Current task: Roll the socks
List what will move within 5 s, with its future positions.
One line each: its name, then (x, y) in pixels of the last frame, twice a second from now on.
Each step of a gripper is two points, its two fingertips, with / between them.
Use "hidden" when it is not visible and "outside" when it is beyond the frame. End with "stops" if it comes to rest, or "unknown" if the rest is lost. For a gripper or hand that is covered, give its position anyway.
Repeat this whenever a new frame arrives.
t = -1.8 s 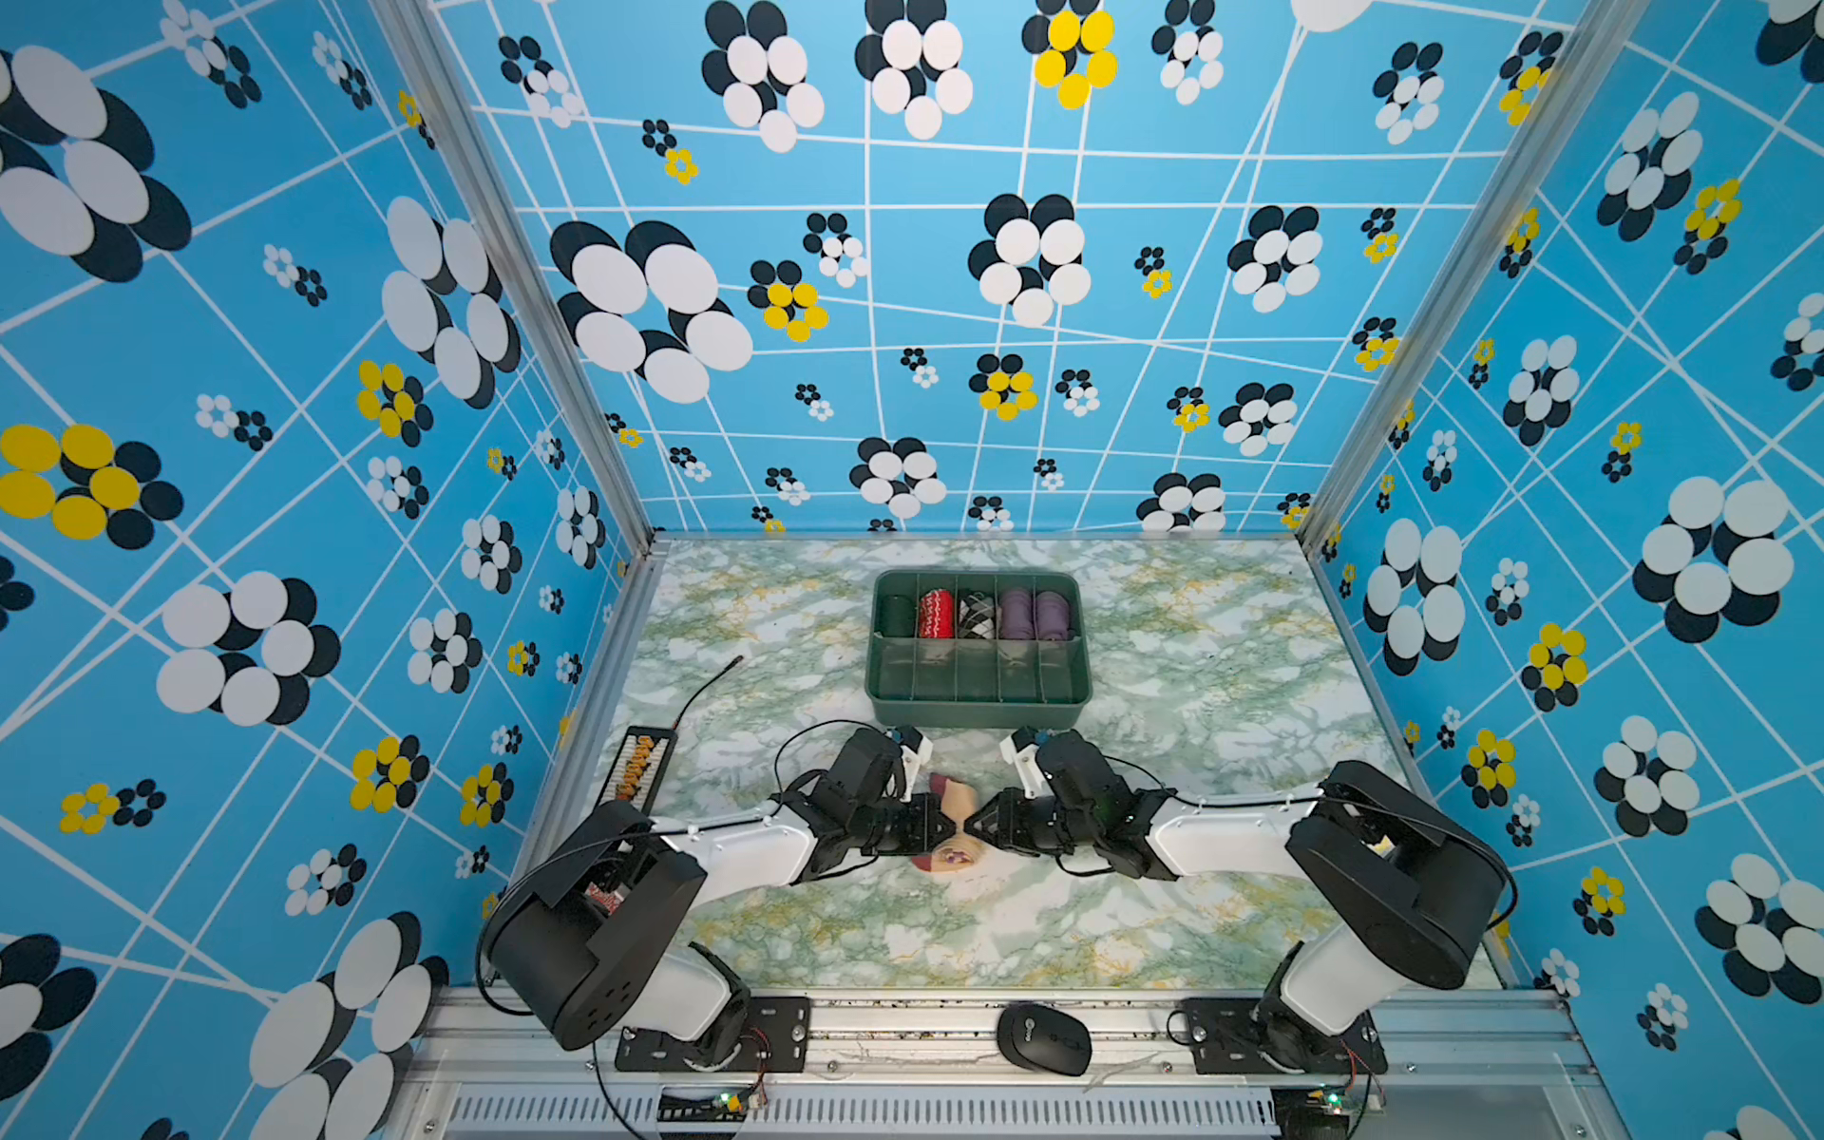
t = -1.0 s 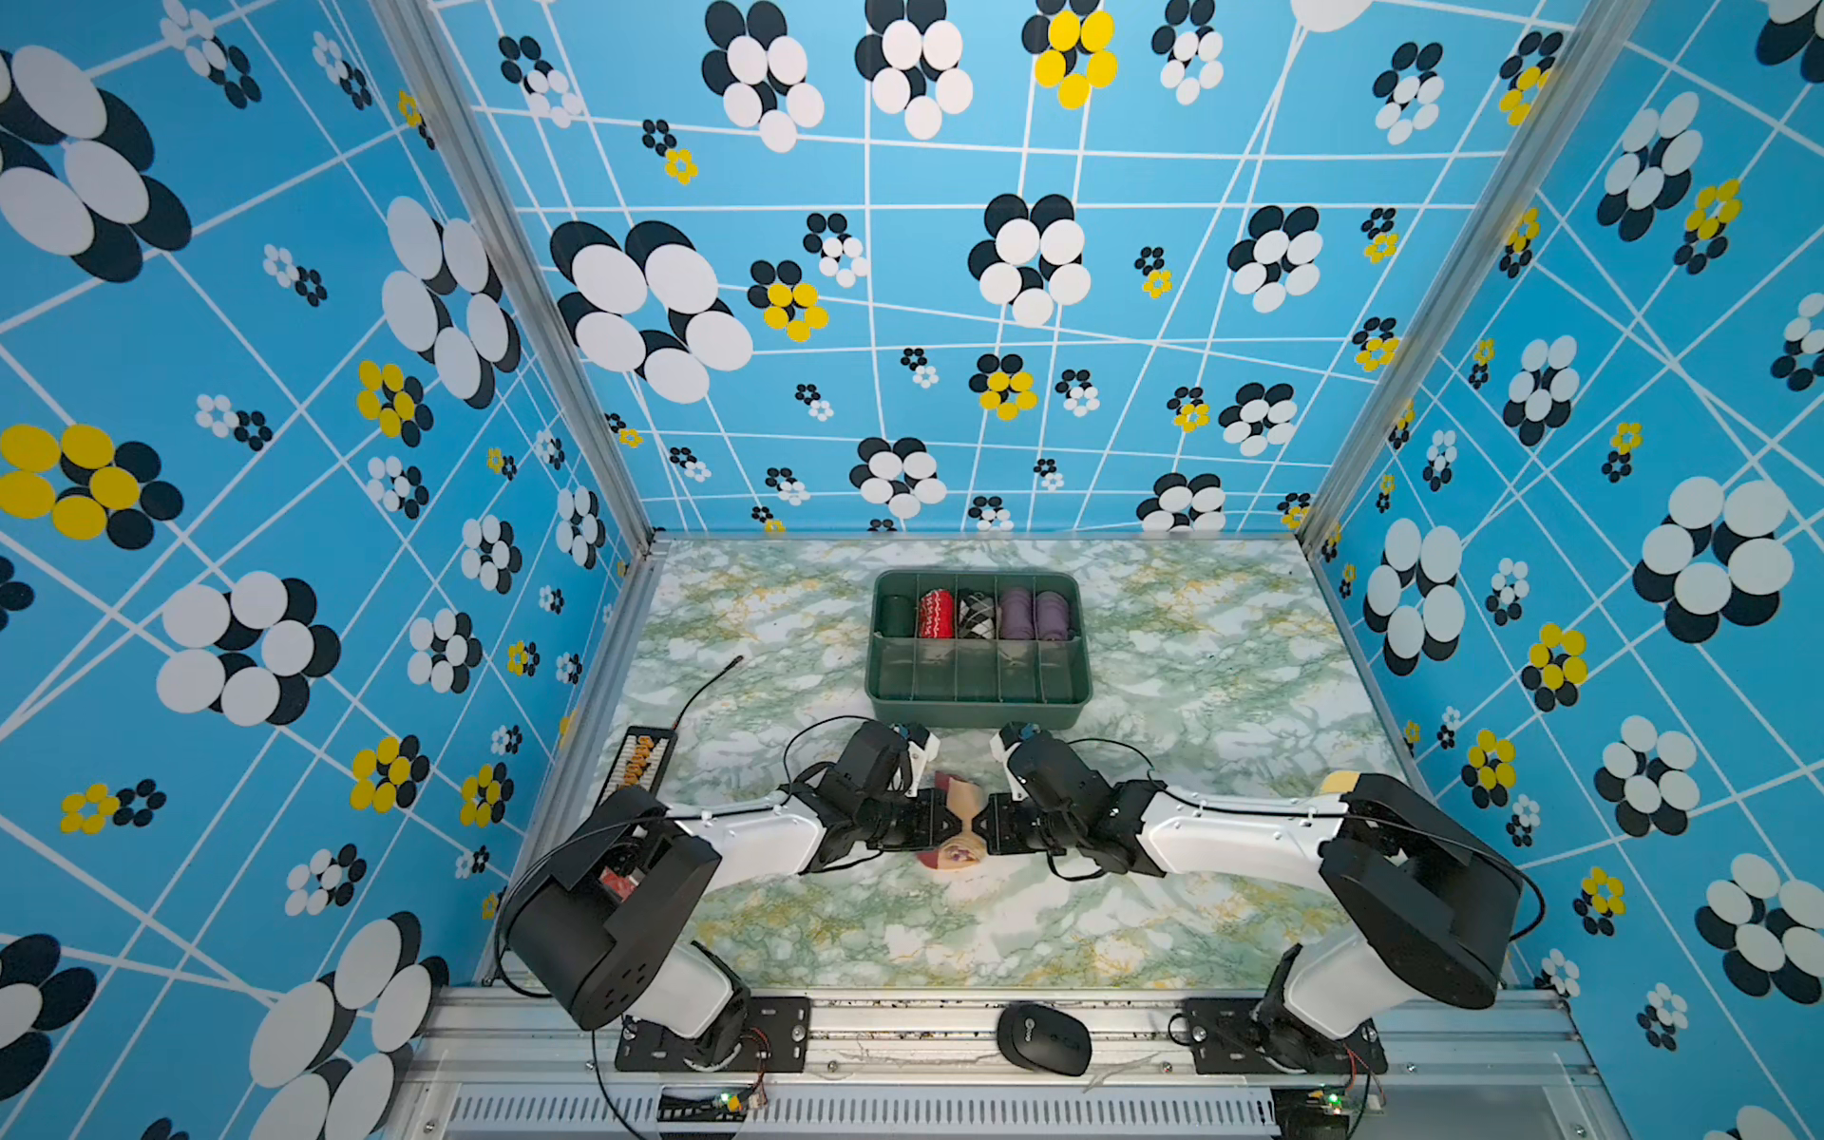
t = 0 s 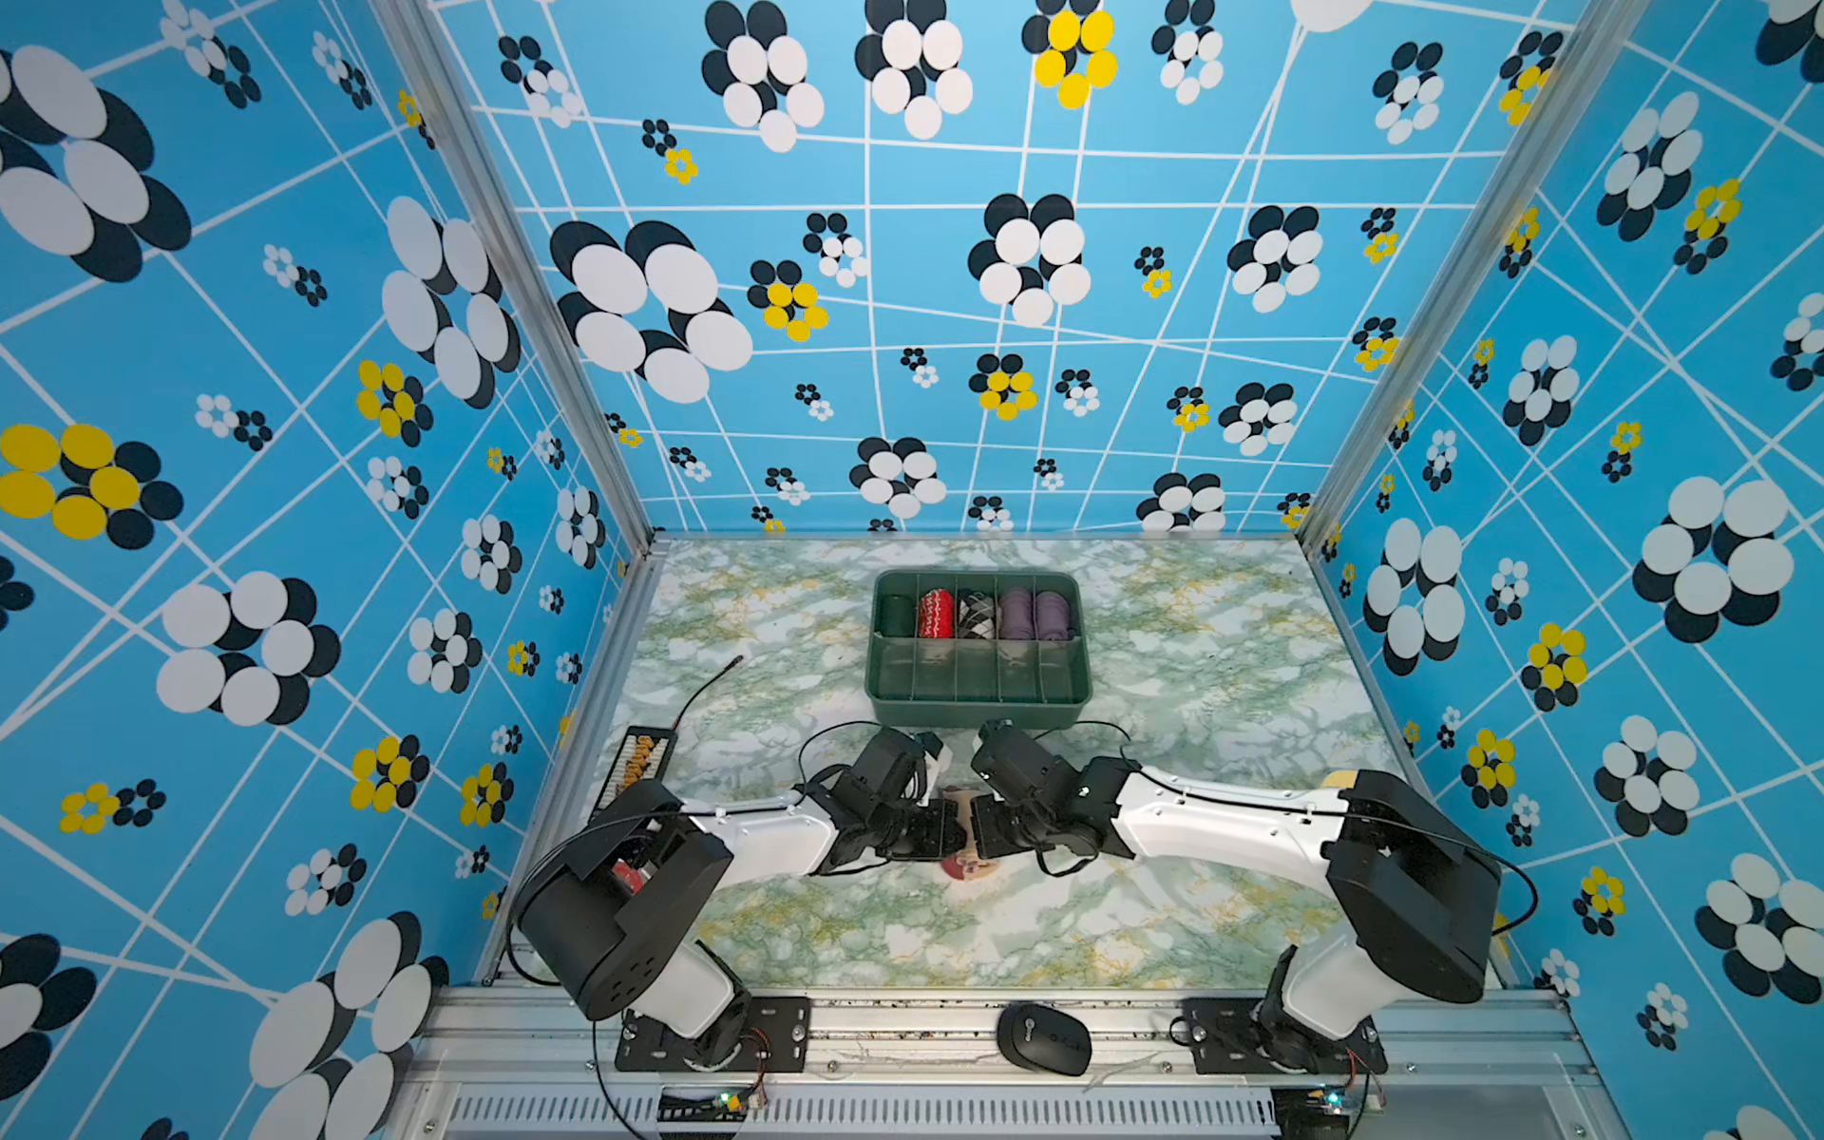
robot's left gripper: (968, 843)/(968, 843) (965, 842)/(965, 842) (936, 842)/(940, 842) (917, 830)/(922, 830) (918, 820)/(922, 819) (934, 822)/(934, 822) (937, 825)/(937, 825) (940, 834)/(940, 834) stops
robot's right gripper: (975, 830)/(979, 830) (965, 830)/(974, 828) (948, 829)/(952, 828) (938, 834)/(941, 832) (933, 835)/(937, 834) (937, 836)/(941, 835) (940, 837)/(944, 836) (942, 843)/(954, 838) (960, 839)/(981, 837) (961, 842)/(980, 848) (953, 840)/(969, 848)

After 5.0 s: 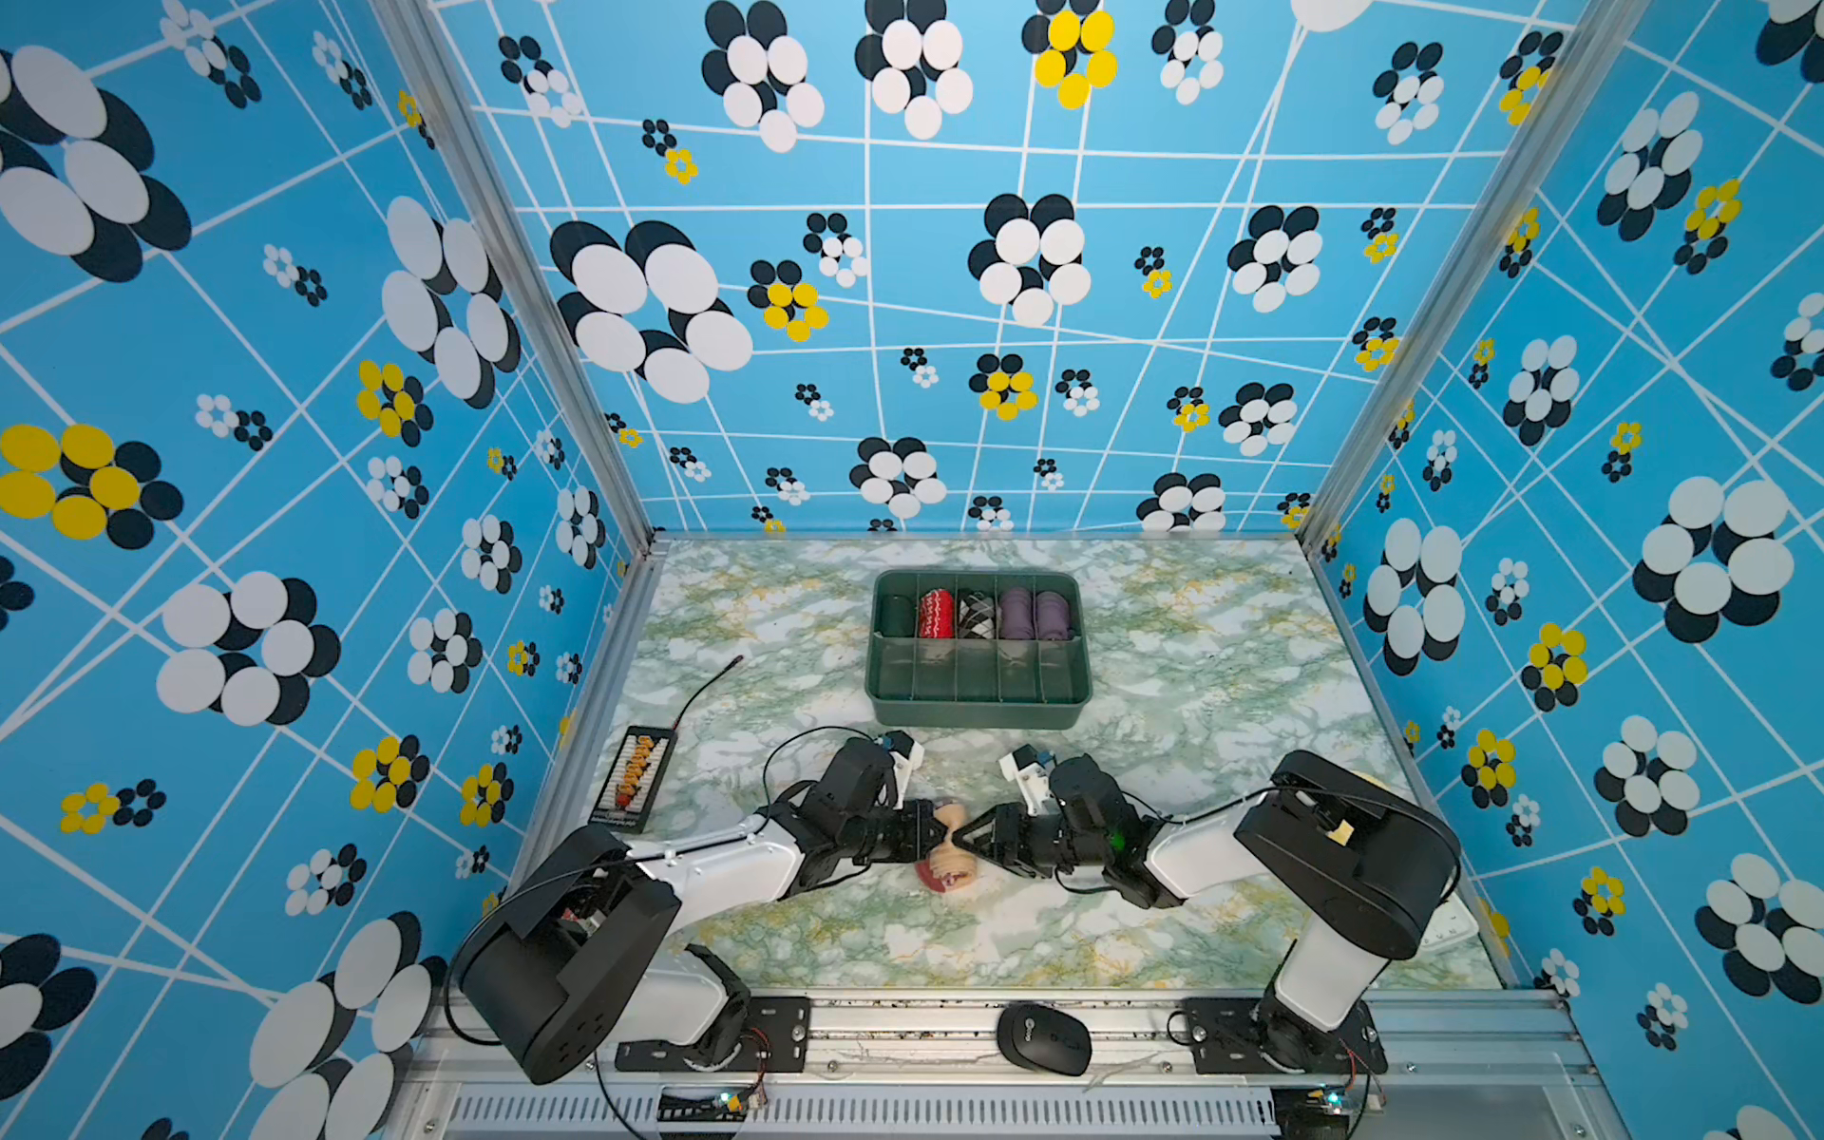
robot's left gripper: (945, 838)/(945, 838) (943, 838)/(943, 838) (943, 841)/(943, 841) (933, 866)/(933, 866) (944, 858)/(944, 858) (954, 871)/(954, 871) (957, 875)/(957, 875) (968, 878)/(968, 878) (967, 880)/(967, 880) (968, 878)/(968, 878) (928, 869)/(928, 869)

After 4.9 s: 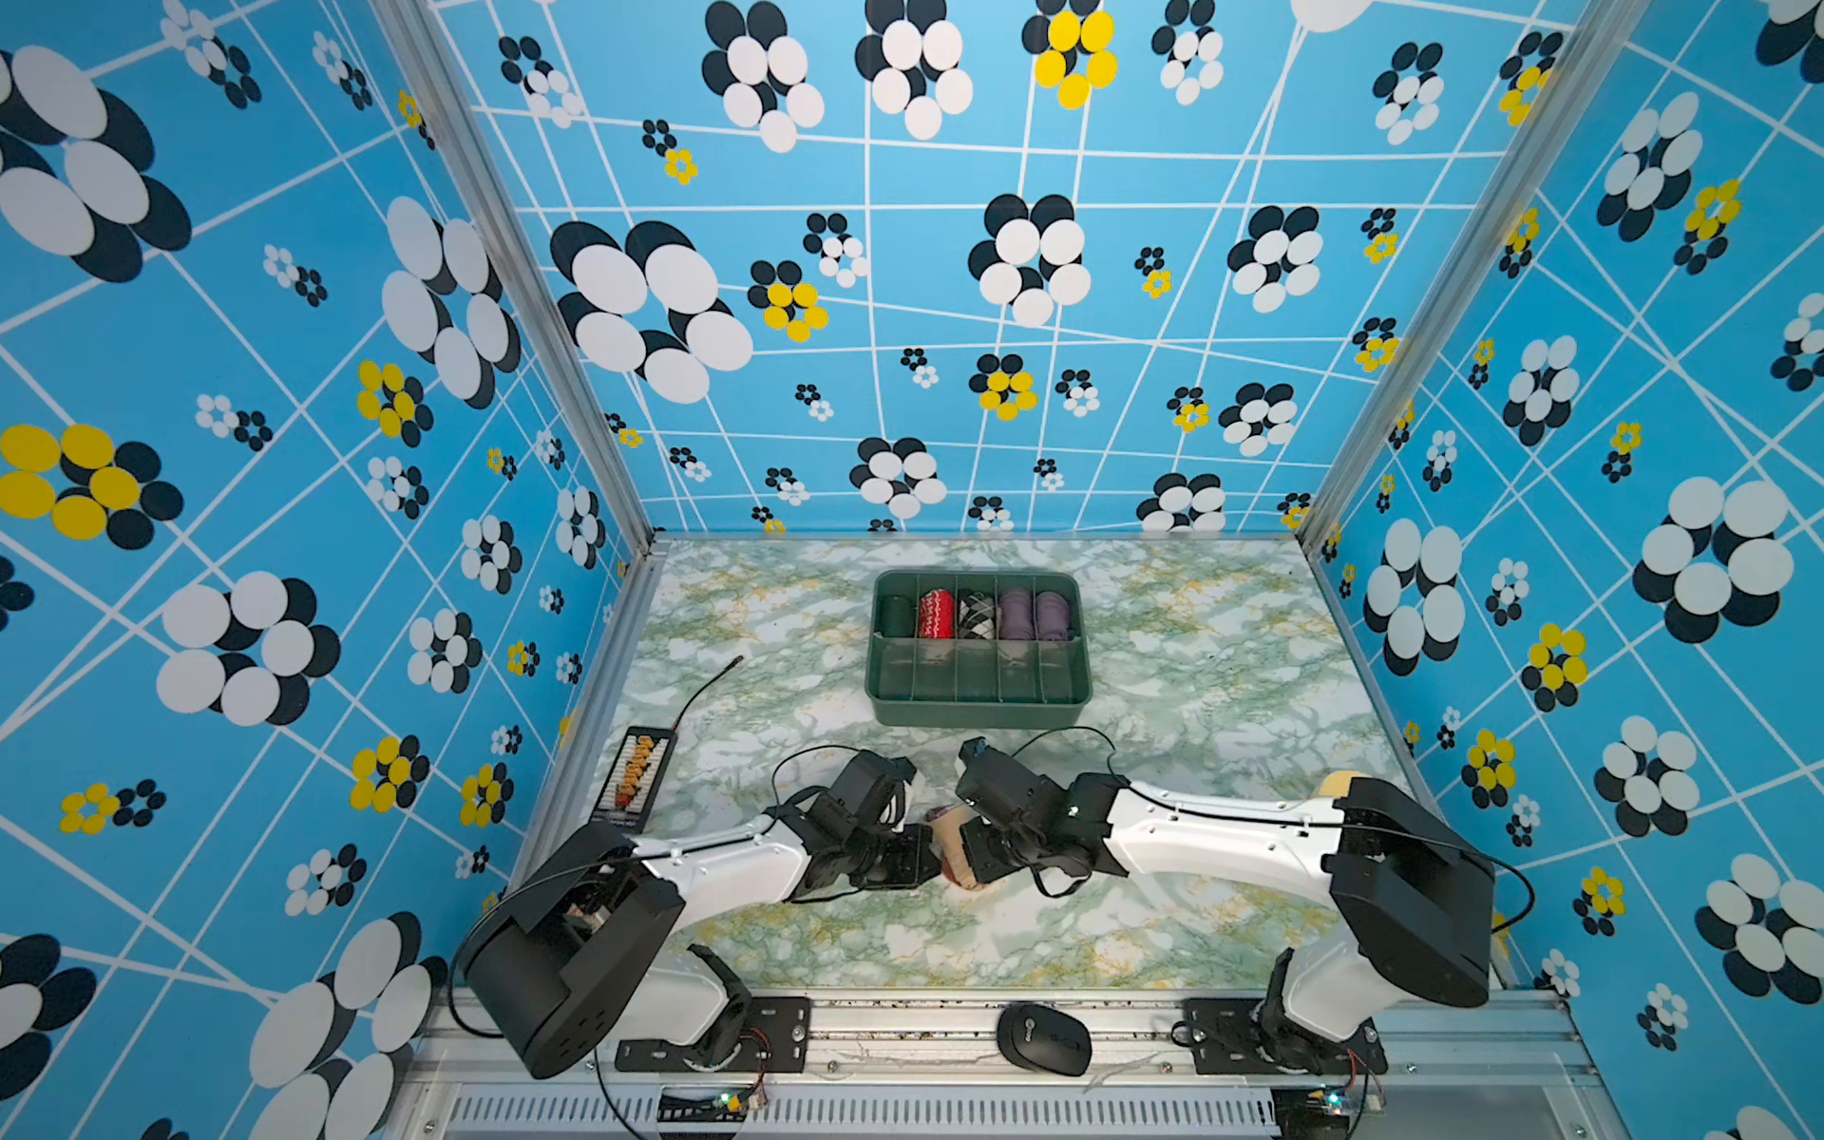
robot's left gripper: (939, 869)/(939, 869) (928, 846)/(928, 846) (948, 837)/(948, 837) (959, 837)/(959, 837) (960, 844)/(960, 844) (974, 839)/(974, 839) (968, 855)/(968, 855) (944, 871)/(944, 871) (954, 843)/(954, 843) (974, 826)/(974, 826) (991, 830)/(991, 830)

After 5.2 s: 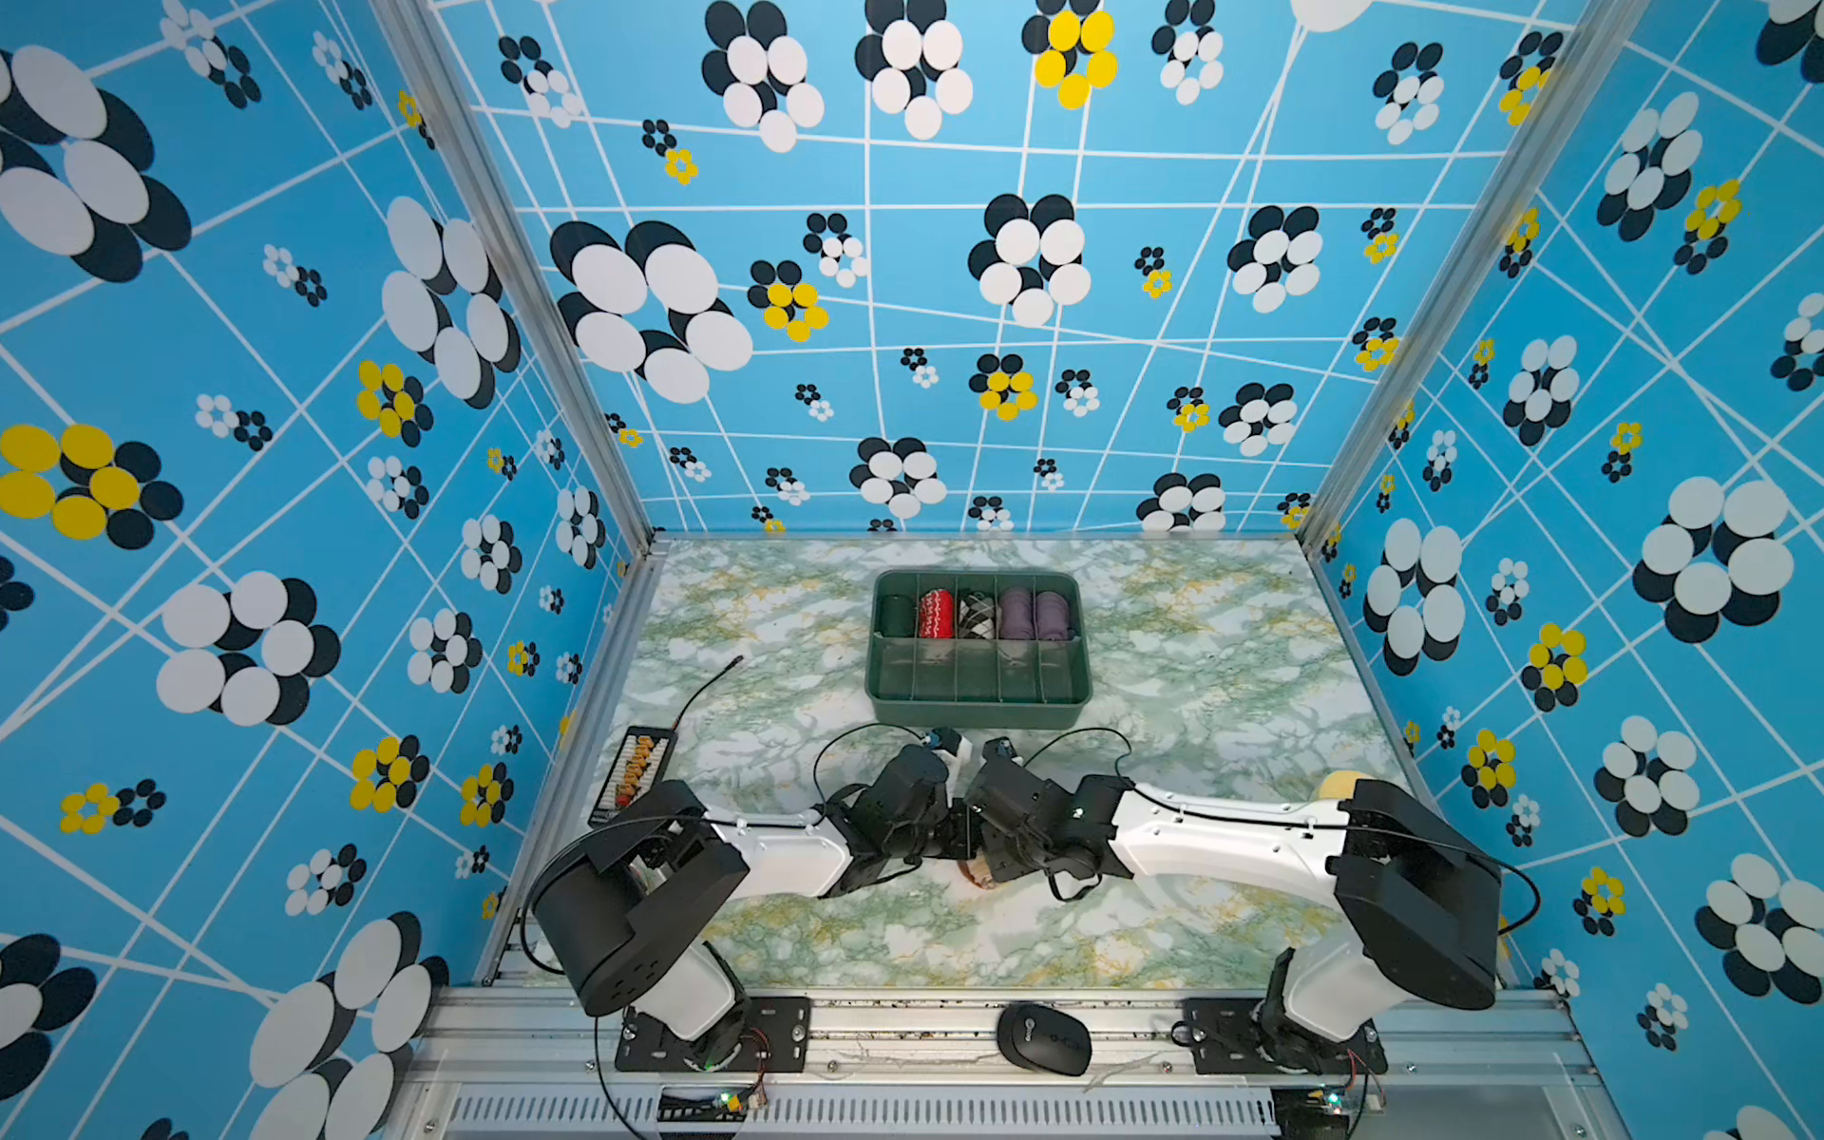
robot's left gripper: (994, 830)/(994, 830) (989, 839)/(989, 839) (977, 843)/(977, 843) (972, 841)/(972, 841) (972, 838)/(972, 838) (968, 833)/(968, 833) (958, 834)/(958, 834) stops
robot's right gripper: (990, 847)/(1011, 840) (998, 846)/(1027, 841) (979, 847)/(1005, 846) (969, 858)/(993, 858) (957, 864)/(981, 864) (953, 864)/(958, 864) (953, 866)/(959, 863) (950, 868)/(970, 859) (948, 869)/(977, 858) stops

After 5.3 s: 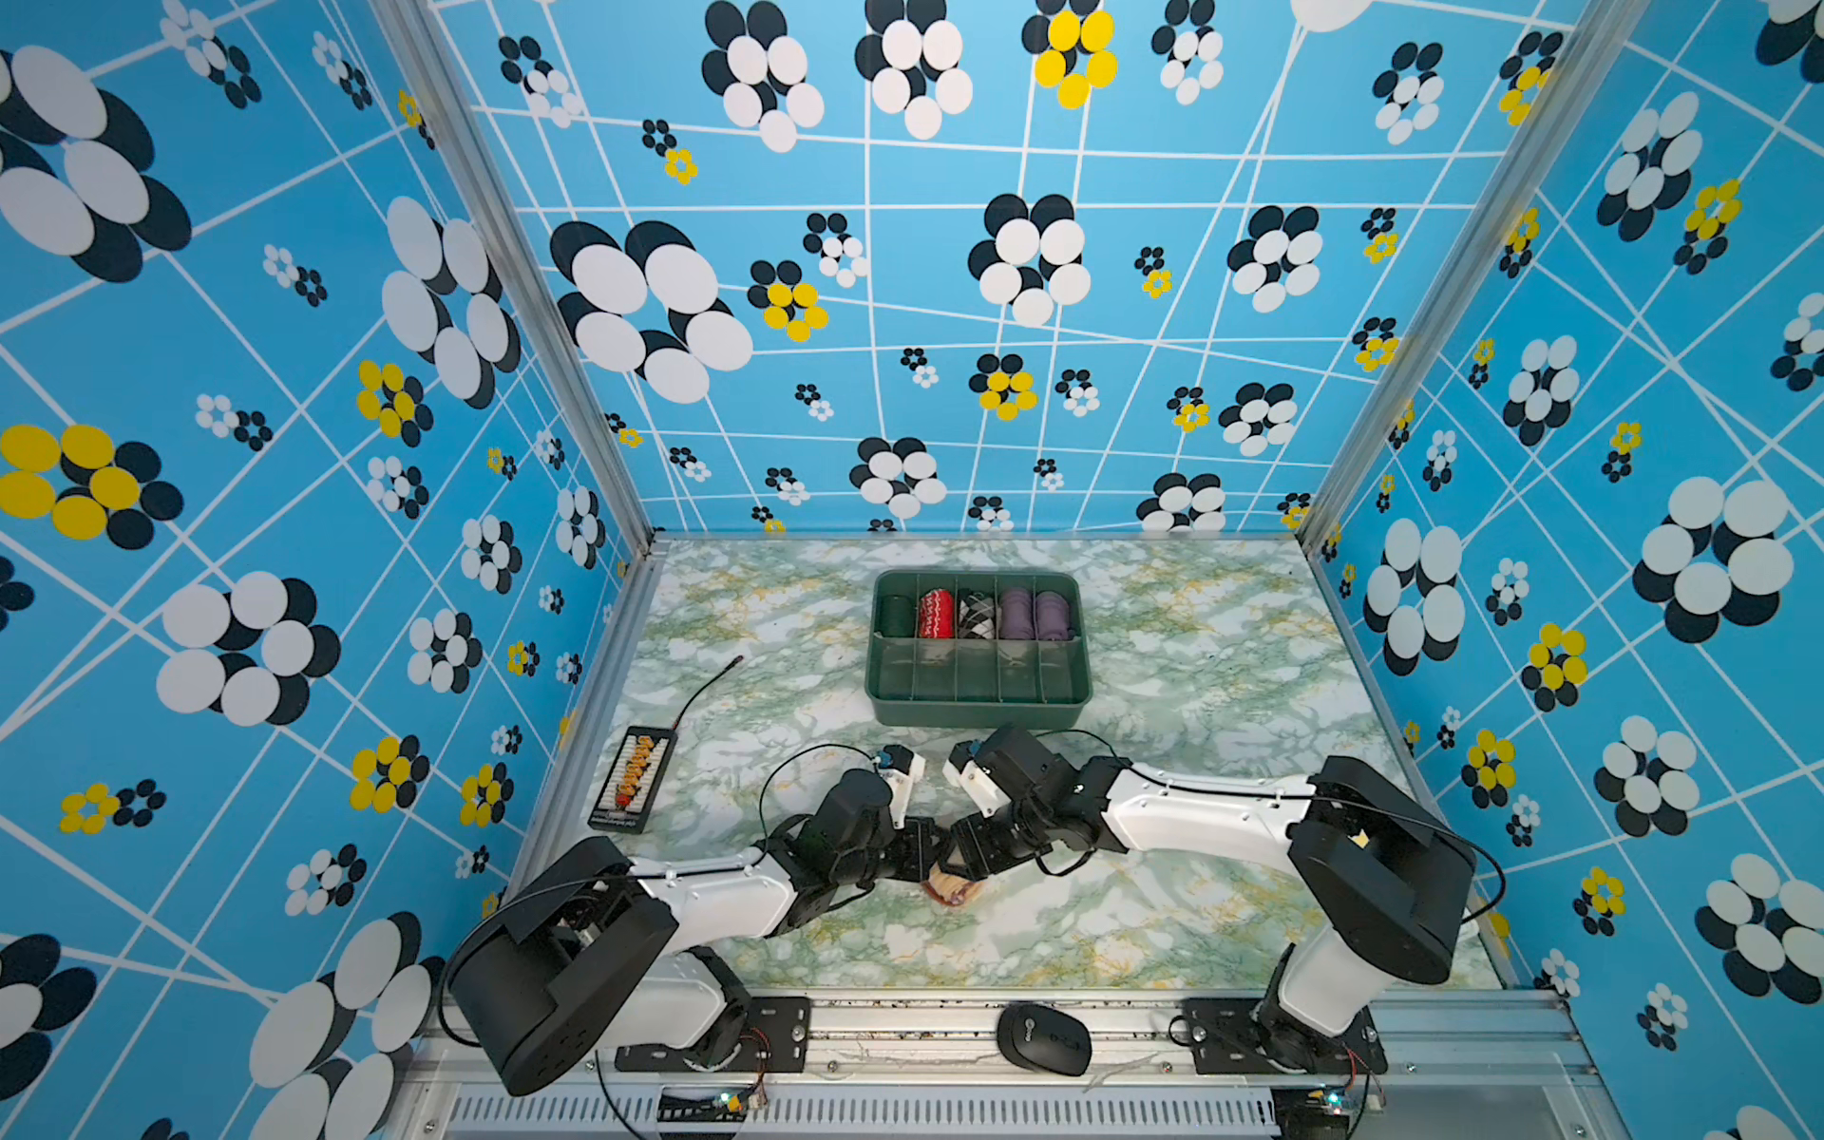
beige sock with red trim: (949, 864) (941, 862) (934, 861) (918, 858) (912, 846) (924, 778) (924, 638) (901, 598) (979, 618) (1029, 640) (1041, 654)
robot's left gripper: (949, 842)/(949, 842) (949, 840)/(949, 840) (945, 832)/(945, 832) (932, 825)/(932, 825) (857, 774)/(857, 774) (839, 759)/(839, 759) (840, 722)/(840, 722) (830, 693)/(830, 693) stops
robot's right gripper: (942, 866)/(970, 854) (934, 875)/(961, 865) (928, 873)/(943, 868) (918, 872)/(932, 865) (922, 856)/(935, 848) (932, 808)/(945, 800) (931, 644)/(946, 641) (893, 612)/(907, 611) (965, 611)/(979, 612) (1026, 659)/(1038, 661) (1042, 661)/(1054, 664)

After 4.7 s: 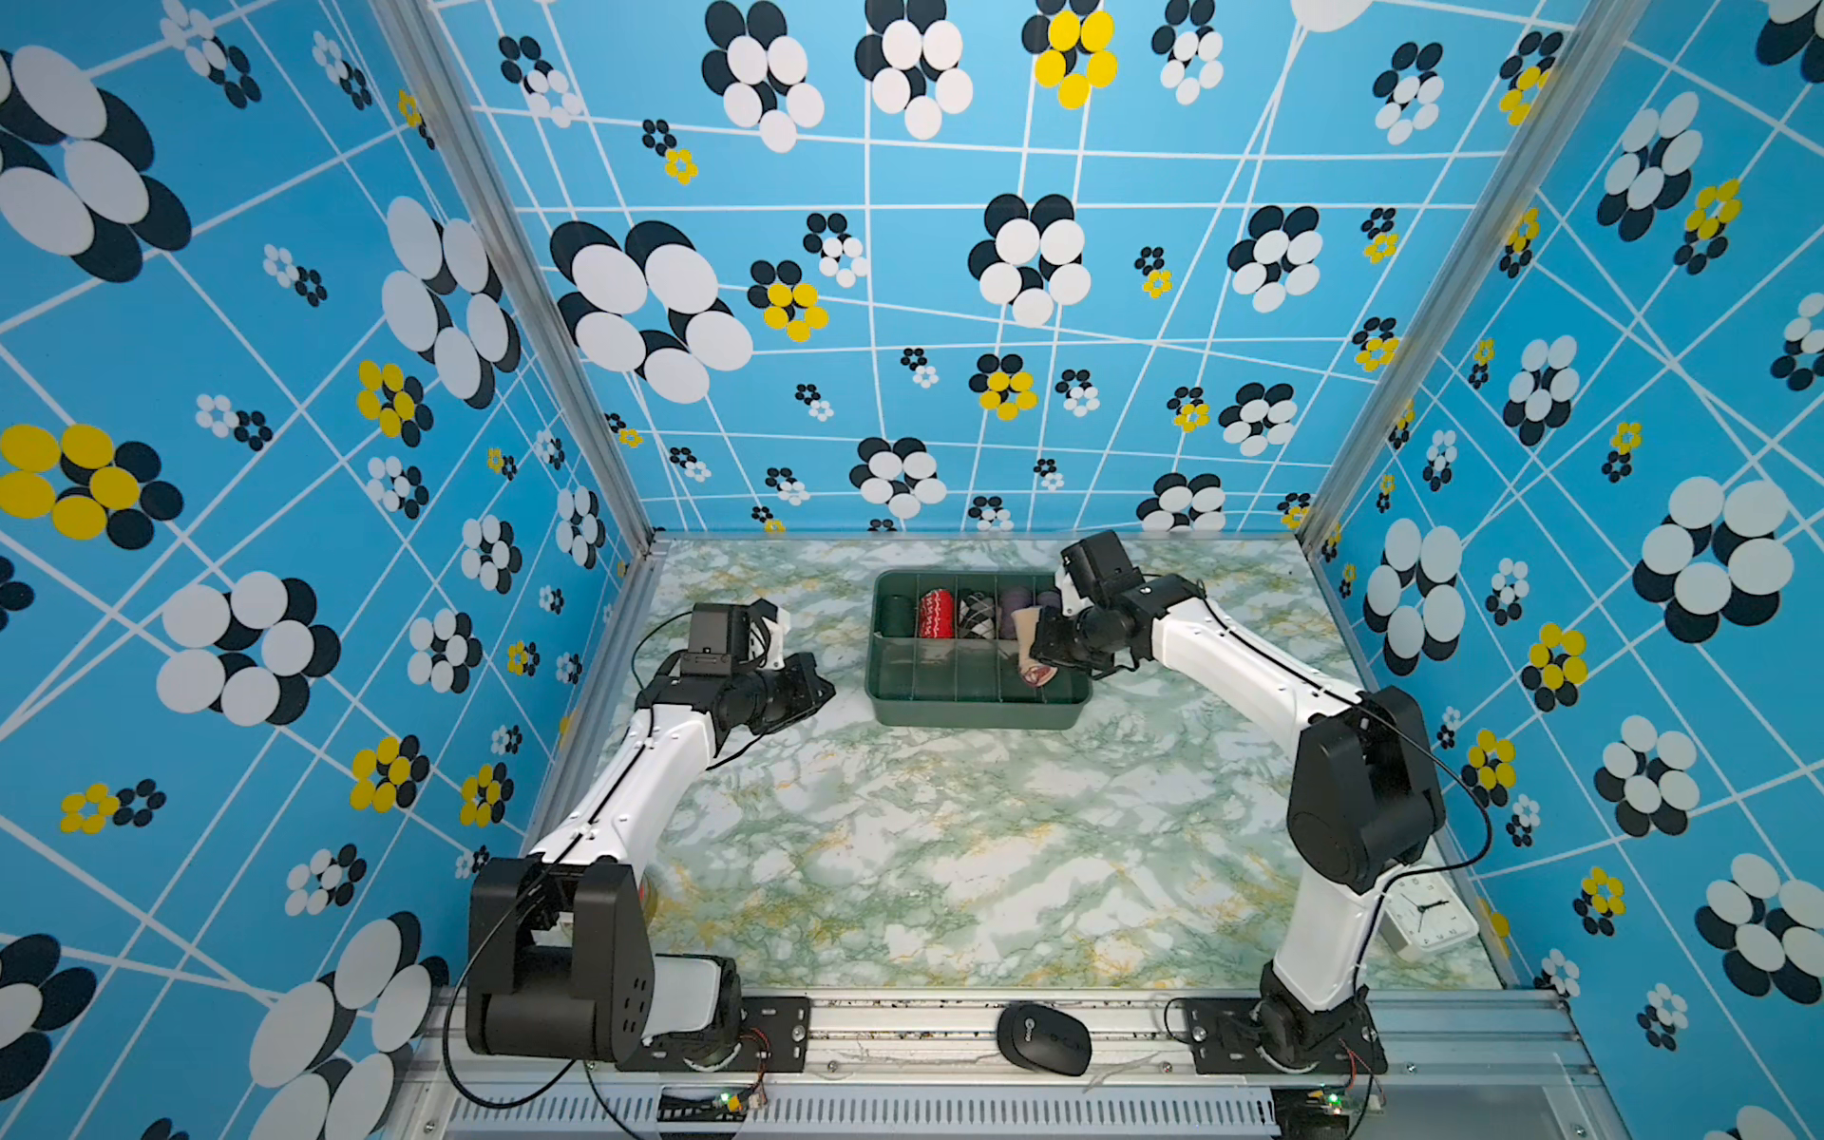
beige sock with red trim: (1035, 647) (1046, 658) (1046, 658) (1049, 658) (1049, 658) (1063, 665) (1074, 671) (1081, 675) stops
robot's right gripper: (1033, 652)/(1045, 655) (1042, 663)/(1055, 667) (1045, 665)/(1057, 669) (1047, 666)/(1060, 669) (1050, 665)/(1062, 669) (1068, 682)/(1080, 684) (1069, 687)/(1082, 689) (1078, 706)/(1091, 706) (1079, 707)/(1092, 707) (1076, 699)/(1103, 697) (1072, 693)/(1106, 690)

